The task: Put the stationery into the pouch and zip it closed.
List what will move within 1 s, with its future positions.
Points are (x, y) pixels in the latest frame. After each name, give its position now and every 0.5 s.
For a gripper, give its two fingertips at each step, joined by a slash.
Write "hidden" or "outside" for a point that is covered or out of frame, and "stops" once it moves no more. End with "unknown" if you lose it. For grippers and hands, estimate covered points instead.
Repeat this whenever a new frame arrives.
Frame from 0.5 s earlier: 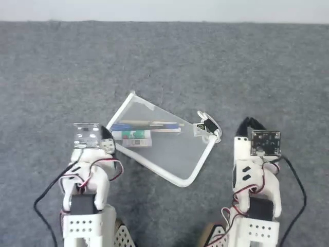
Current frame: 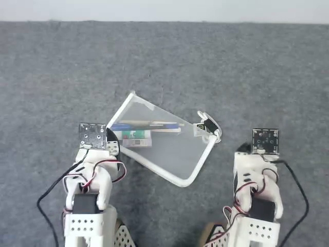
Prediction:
left gripper: (106, 128)/(103, 128) (107, 150)/(104, 150) (108, 152)/(105, 152)
right gripper: (248, 144)/(252, 144) (244, 174)/(248, 174) (243, 175)/(247, 176)

